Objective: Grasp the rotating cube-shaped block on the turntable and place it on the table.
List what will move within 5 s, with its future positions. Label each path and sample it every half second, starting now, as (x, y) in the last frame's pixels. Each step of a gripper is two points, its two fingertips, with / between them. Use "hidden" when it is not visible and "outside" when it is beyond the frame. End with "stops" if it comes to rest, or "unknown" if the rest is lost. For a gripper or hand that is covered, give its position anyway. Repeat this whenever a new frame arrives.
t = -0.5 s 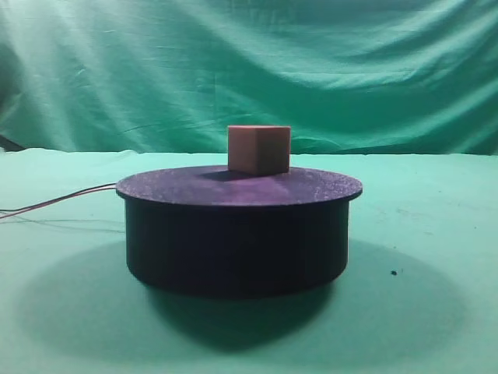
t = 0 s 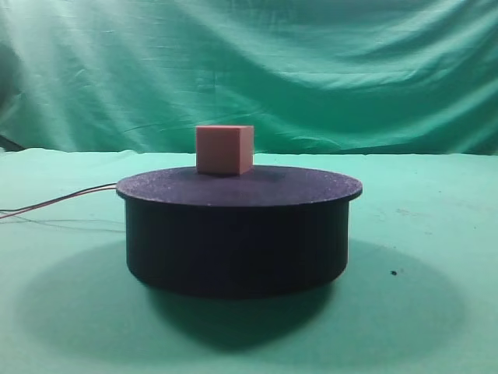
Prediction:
red cube block: (224, 150) (204, 152) (185, 155) (199, 157) (236, 159) (272, 161) (279, 157) (285, 153) (319, 164) (382, 192) (446, 219)
black robot gripper: outside outside outside outside outside (346, 48)/(393, 68) (299, 82)/(367, 100) (253, 115)/(342, 132) (263, 147)/(357, 159) (333, 177)/(418, 179) (404, 208)/(478, 199)

